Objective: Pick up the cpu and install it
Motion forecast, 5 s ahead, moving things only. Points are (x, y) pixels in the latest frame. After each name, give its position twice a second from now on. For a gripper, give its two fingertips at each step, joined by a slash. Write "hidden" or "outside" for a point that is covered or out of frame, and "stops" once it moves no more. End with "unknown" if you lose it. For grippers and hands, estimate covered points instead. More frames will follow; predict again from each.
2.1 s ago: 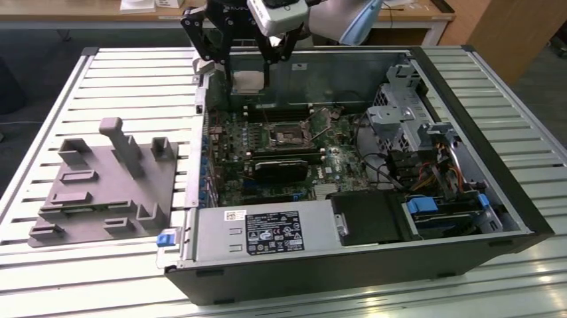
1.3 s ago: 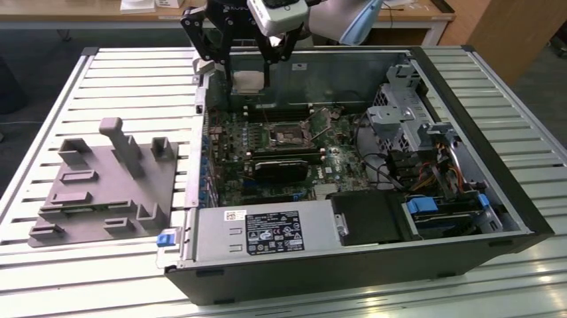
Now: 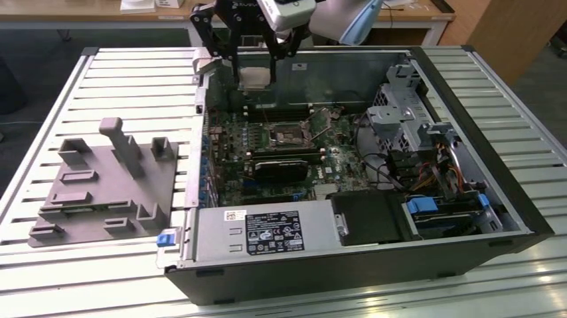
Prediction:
silver square CPU: (254, 78) (259, 75) (264, 74) (269, 76) (274, 76) (278, 74) stops
gripper: (271, 85)/(242, 85) (276, 82)/(247, 81) (278, 84)/(249, 83) (285, 85)/(256, 84) (289, 84)/(261, 83) (293, 80)/(266, 80) (296, 79)/(269, 78) stops

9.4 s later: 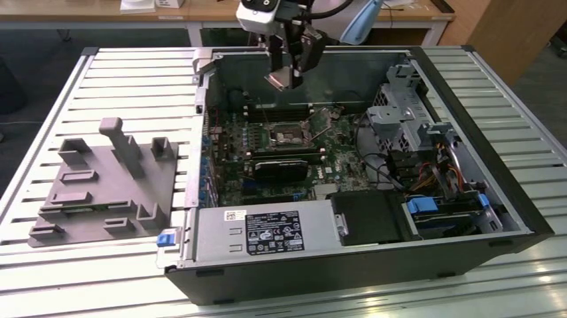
gripper: (294, 92)/(277, 78) (293, 93)/(278, 78) (292, 94)/(279, 79) (291, 95)/(280, 79) (290, 95)/(281, 79) (288, 96)/(282, 80) (287, 97)/(283, 80) stops

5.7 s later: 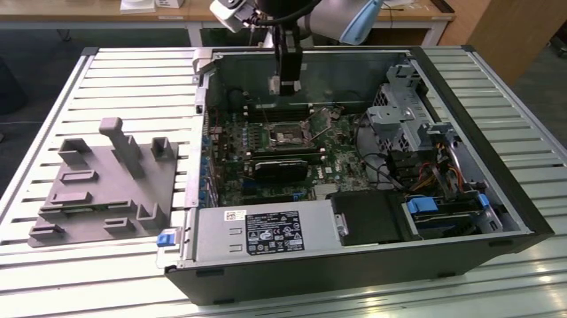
silver square CPU: (285, 85) (285, 86) (286, 88) (286, 89) (286, 90) (286, 93) (285, 96) (283, 98) (283, 100) stops
gripper: (286, 101)/(283, 84) (286, 102)/(283, 85) (287, 103)/(284, 86) (288, 105)/(284, 88) (288, 106)/(284, 90) (288, 109)/(284, 92) (285, 112)/(282, 95) (285, 114)/(281, 98) (285, 116)/(281, 100) stops

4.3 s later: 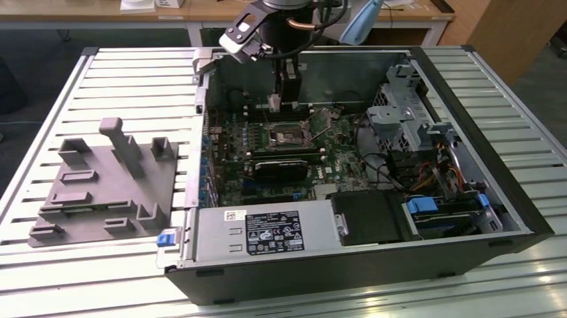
silver square CPU: (283, 102) (283, 103) (283, 105) (283, 107) (283, 109) (283, 110) stops
gripper: (285, 117)/(281, 101) (284, 119)/(281, 102) (284, 120)/(280, 104) (283, 122)/(280, 106) (283, 124)/(280, 108) (283, 125)/(280, 109) (283, 126)/(280, 110) stops

